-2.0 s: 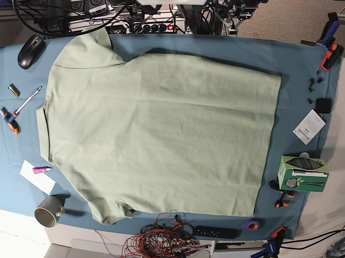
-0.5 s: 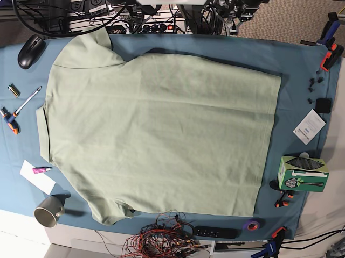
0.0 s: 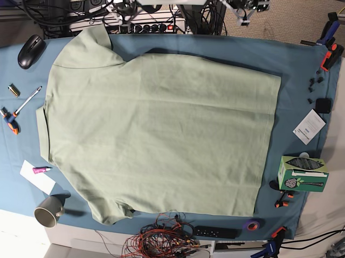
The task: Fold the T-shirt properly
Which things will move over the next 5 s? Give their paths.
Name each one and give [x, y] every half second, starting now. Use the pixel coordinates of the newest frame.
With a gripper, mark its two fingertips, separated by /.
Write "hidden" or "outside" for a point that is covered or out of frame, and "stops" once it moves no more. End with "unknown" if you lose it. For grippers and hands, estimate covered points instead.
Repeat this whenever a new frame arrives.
robot's left gripper: [230, 3]/[229, 3] outside outside [231, 5]/[229, 5] [235, 9]/[234, 8] [240, 11]/[238, 10] [240, 12]/[239, 11] [240, 14]/[239, 13] [241, 17]/[239, 16] [241, 17]/[239, 16] [241, 20]/[239, 20]
robot's right gripper: [131, 7]/[130, 7] outside [91, 18]/[91, 18] [22, 59]/[22, 59] [80, 72]/[80, 72] [69, 68]/[69, 68] [77, 61]/[68, 60] [73, 49]/[66, 44] [71, 50]/[65, 46] [67, 52]/[62, 47] [67, 52]/[63, 47]

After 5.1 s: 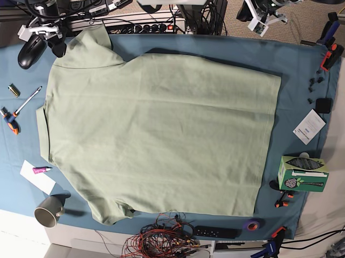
robot's left gripper: [241, 21]/[239, 20] [241, 21]/[239, 20] [256, 41]/[247, 36] [305, 88]/[296, 84] [306, 104]/[298, 102] [292, 100]/[285, 98] [282, 114]/[274, 111] [283, 118]/[276, 118] [277, 107]/[271, 107] [269, 95]/[265, 94] [269, 87]/[264, 85]
robot's right gripper: [68, 52]/[64, 47] [86, 56]/[81, 52] [87, 51]/[87, 51] stops

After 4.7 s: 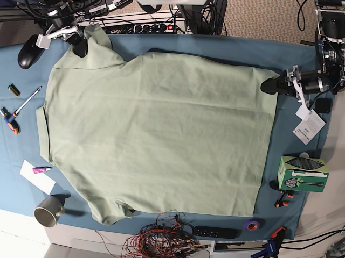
light green T-shirt: [154, 131] [154, 131] [154, 130] [155, 124] [157, 115] [157, 107] [157, 101] [156, 96] [157, 103] [154, 116] [153, 121]
robot's left gripper: [269, 93]/[264, 92] [270, 86]/[266, 84] [268, 83]/[268, 83] [271, 72]/[271, 72] [275, 56]/[274, 56] [273, 43]/[273, 42] [272, 34]/[272, 34] [272, 29]/[272, 28] [263, 43]/[262, 42] [270, 87]/[270, 87] [276, 99]/[276, 98]
robot's right gripper: [89, 50]/[89, 50] [89, 50]/[89, 50] [89, 50]/[89, 50] [83, 41]/[83, 41] [76, 36]/[76, 36] [77, 24]/[77, 24] [79, 12]/[78, 12] [80, 9]/[79, 9] [85, 30]/[84, 30] [70, 70]/[69, 70] [72, 79]/[72, 79]

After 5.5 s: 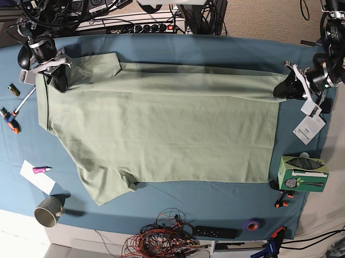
robot's left gripper: [277, 99]/[277, 98] [277, 99]/[277, 98] [287, 101]/[277, 94] [334, 119]/[323, 115] stops
robot's right gripper: [68, 87]/[68, 87] [66, 91]/[65, 91] [69, 92]/[60, 90] [53, 66]/[46, 63] [67, 63]/[60, 58] [66, 64]/[59, 59] [65, 64]/[58, 59] [85, 69]/[79, 67] [85, 70]/[81, 69] [85, 70]/[84, 69] [85, 70]/[85, 70]

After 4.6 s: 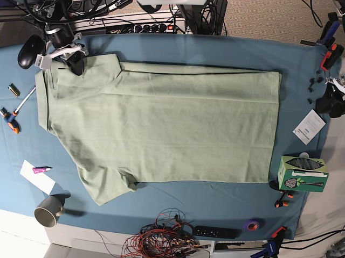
robot's right gripper: [85, 70]/[85, 70] [85, 71]/[85, 70] [85, 71]/[85, 70] [85, 71]/[85, 70] [86, 74]/[85, 74] [86, 89]/[86, 89] [105, 110]/[104, 110] [99, 114]/[98, 113] [102, 116]/[91, 114] [59, 101]/[51, 96] [54, 99]/[46, 94]

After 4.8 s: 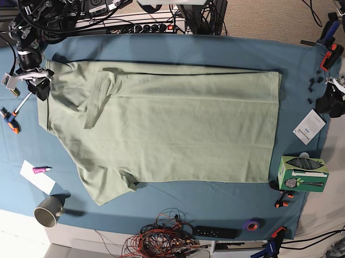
robot's left gripper: [333, 118]/[322, 114] [332, 116]/[321, 112] [327, 95]/[317, 91] [327, 95]/[317, 91] [327, 95]/[317, 91] [327, 95]/[317, 91] [327, 95]/[317, 91] [328, 95]/[318, 92] [292, 85]/[280, 81] [289, 89]/[277, 86] [280, 87]/[271, 86]
robot's right gripper: [50, 96]/[42, 91] [55, 100]/[46, 96] [59, 76]/[50, 70] [52, 65]/[46, 57] [60, 74]/[52, 66] [60, 71]/[52, 63] [64, 72]/[56, 64] [66, 71]/[65, 70] [66, 74]/[66, 73] stops

